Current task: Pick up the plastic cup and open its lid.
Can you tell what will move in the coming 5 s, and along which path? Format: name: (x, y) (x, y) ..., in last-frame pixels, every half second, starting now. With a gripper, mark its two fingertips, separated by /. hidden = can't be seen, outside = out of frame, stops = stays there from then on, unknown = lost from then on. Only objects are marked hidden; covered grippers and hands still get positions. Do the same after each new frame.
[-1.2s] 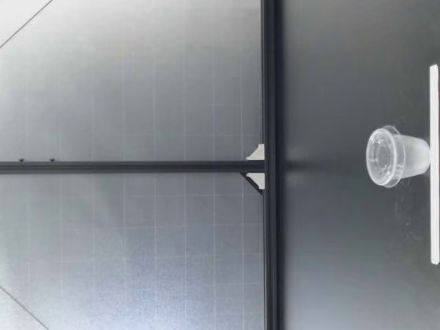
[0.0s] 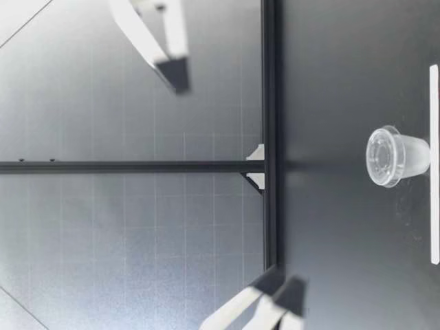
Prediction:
clear plastic cup with lid: (397, 156) (397, 156) (397, 155) (397, 152) (397, 148) (396, 148) (372, 152) (315, 154) (263, 157) (216, 160) (168, 162)
robot's left gripper: (271, 272)/(299, 289) (339, 218)/(382, 229) (366, 191)/(413, 197) (381, 174)/(430, 176) (386, 165)/(430, 166) (388, 154)/(426, 154) (396, 152)/(423, 152) (358, 152)/(377, 150) (224, 154)/(225, 153) (185, 157)/(181, 158) (179, 158)/(173, 159)
robot's right gripper: (172, 81)/(172, 81) (286, 152)/(286, 152) (327, 145)/(327, 145) (340, 141)/(340, 141) (360, 126)/(360, 126) (371, 121)/(371, 121) (379, 123)/(379, 123) (224, 101)/(224, 101) (171, 82)/(154, 91) (169, 85)/(100, 94) (178, 109)/(108, 109)

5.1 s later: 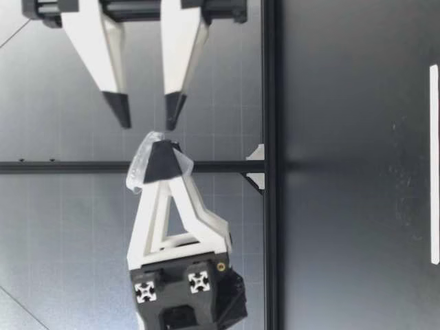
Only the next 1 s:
clear plastic cup with lid: (158, 163) (175, 158) (186, 155)
robot's left gripper: (180, 158)/(175, 159) (183, 157)/(178, 158) (218, 152)/(216, 152)
robot's right gripper: (171, 112)/(101, 111) (148, 113)/(79, 109) (122, 51)/(61, 44)

